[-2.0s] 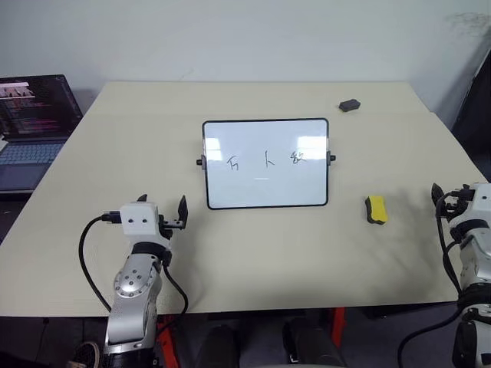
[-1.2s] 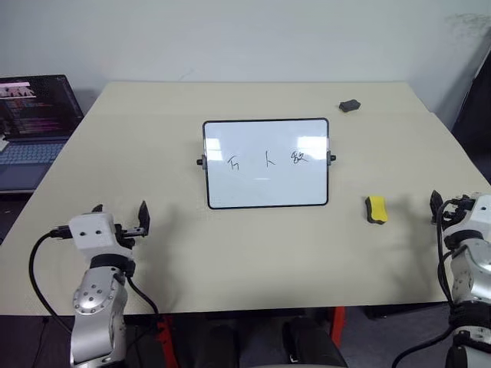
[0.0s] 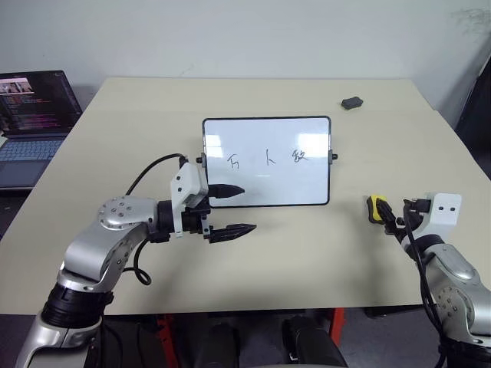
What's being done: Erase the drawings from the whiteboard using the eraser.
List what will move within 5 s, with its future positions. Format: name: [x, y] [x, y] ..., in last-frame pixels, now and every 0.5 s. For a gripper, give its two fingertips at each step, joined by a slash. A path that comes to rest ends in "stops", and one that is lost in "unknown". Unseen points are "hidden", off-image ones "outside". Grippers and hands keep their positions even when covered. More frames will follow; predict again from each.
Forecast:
yellow and black eraser: [376, 209] [376, 209] [376, 209] [376, 209] [376, 209] [376, 208] [358, 203] [336, 198] [328, 201] [324, 188] [317, 159]
left gripper: [245, 190]/[257, 226] [258, 193]/[268, 230] [257, 192]/[268, 229] [256, 192]/[267, 228] [256, 192]/[266, 228] [254, 193]/[264, 228] [242, 186]/[258, 217] [229, 176]/[251, 201] [231, 164]/[255, 187] [234, 160]/[258, 183] [238, 159]/[261, 182]
right gripper: [377, 198]/[404, 199] [371, 191]/[399, 191] [359, 195]/[387, 192] [357, 195]/[385, 193] [360, 196]/[384, 194] [364, 196]/[381, 194] [344, 194]/[361, 189] [321, 190]/[338, 184] [311, 194]/[328, 186] [307, 181]/[323, 173] [301, 153]/[318, 144]

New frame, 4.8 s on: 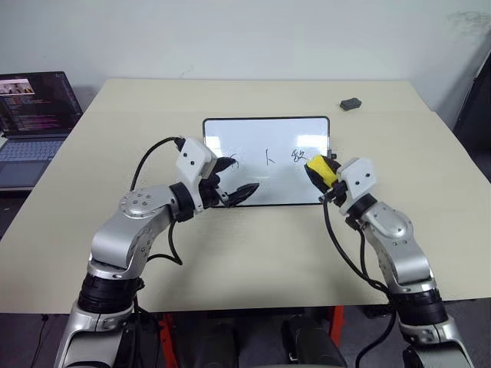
yellow and black eraser: [321, 170] [311, 142] [309, 145] [307, 148] [304, 153] [299, 155] [295, 158] [294, 170] [289, 149] [300, 153] [296, 152]
left gripper: [236, 160]/[259, 183] [240, 156]/[262, 181] [233, 161]/[255, 184] [226, 165]/[248, 188] [223, 167]/[245, 190] [224, 165]/[246, 188] [225, 164]/[248, 187] [225, 164]/[248, 188] [224, 167]/[247, 189] [211, 172]/[237, 189] [200, 174]/[228, 189]
right gripper: [304, 164]/[321, 155] [298, 137]/[314, 128] [296, 140]/[312, 132] [294, 144]/[311, 136] [291, 150]/[307, 142] [287, 152]/[303, 144] [283, 154]/[298, 146] [283, 169]/[297, 160] [277, 148]/[292, 139] [286, 149]/[302, 141] [281, 148]/[296, 139]

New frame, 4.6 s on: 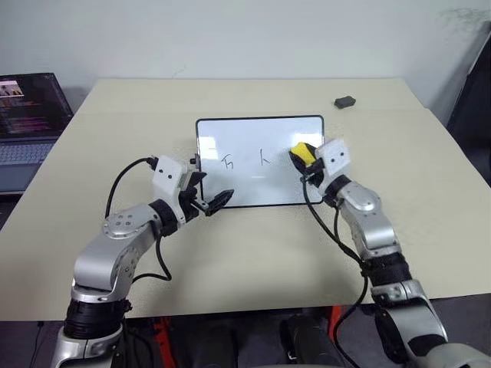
yellow and black eraser: [303, 155] [294, 151] [285, 148] [277, 144] [272, 144] [266, 140] [263, 166] [262, 166] [261, 139] [276, 138] [305, 181]
left gripper: [207, 173]/[234, 189] [199, 174]/[227, 189] [190, 174]/[220, 188] [193, 174]/[221, 191] [196, 175]/[223, 192] [201, 174]/[227, 192] [203, 172]/[228, 191] [203, 172]/[228, 191] [197, 176]/[224, 193] [186, 171]/[215, 186] [163, 179]/[196, 187]
right gripper: [288, 151]/[305, 143] [279, 148]/[294, 138] [269, 145]/[283, 134] [262, 141]/[276, 130] [257, 142]/[270, 129] [252, 138]/[265, 126] [251, 166]/[262, 154] [250, 167]/[261, 155] [250, 138]/[263, 127] [261, 135]/[275, 124] [288, 176]/[303, 166]

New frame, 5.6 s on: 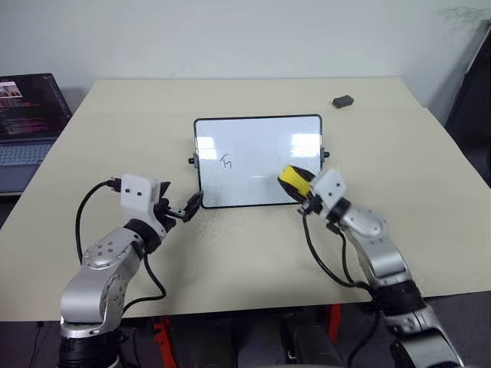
yellow and black eraser: [295, 181] [248, 140] [232, 187] [225, 152] [225, 167] [234, 148] [228, 175] [234, 162] [241, 167] [283, 169] [358, 198]
left gripper: [171, 182]/[203, 191] [171, 174]/[201, 189] [170, 179]/[199, 194] [167, 183]/[197, 197] [167, 182]/[197, 197] [168, 180]/[198, 195] [169, 180]/[199, 195] [170, 180]/[200, 195] [175, 179]/[204, 195] [202, 179]/[226, 199] [255, 181]/[269, 215]
right gripper: [277, 178]/[291, 166] [234, 140]/[245, 127] [221, 191]/[227, 176] [214, 157]/[222, 142] [215, 172]/[221, 157] [225, 151]/[232, 137] [218, 179]/[224, 165] [224, 167]/[231, 153] [230, 171]/[238, 157] [269, 169]/[281, 158] [343, 192]/[360, 186]

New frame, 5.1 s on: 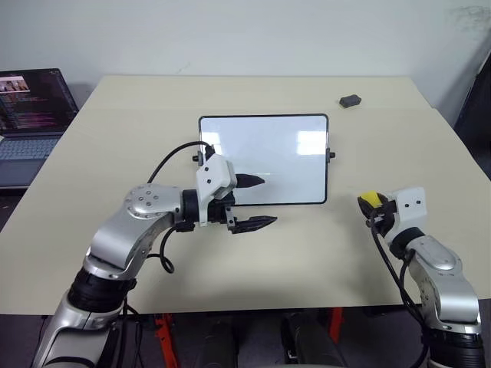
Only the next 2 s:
left gripper: [265, 181]/[278, 218] [285, 191]/[293, 229] [284, 190]/[295, 228] [226, 191]/[250, 211] [182, 196]/[216, 203]
right gripper: [357, 197]/[375, 192] [365, 196]/[382, 192] [355, 193]/[383, 190] [341, 203]/[371, 197] [330, 217]/[361, 208]

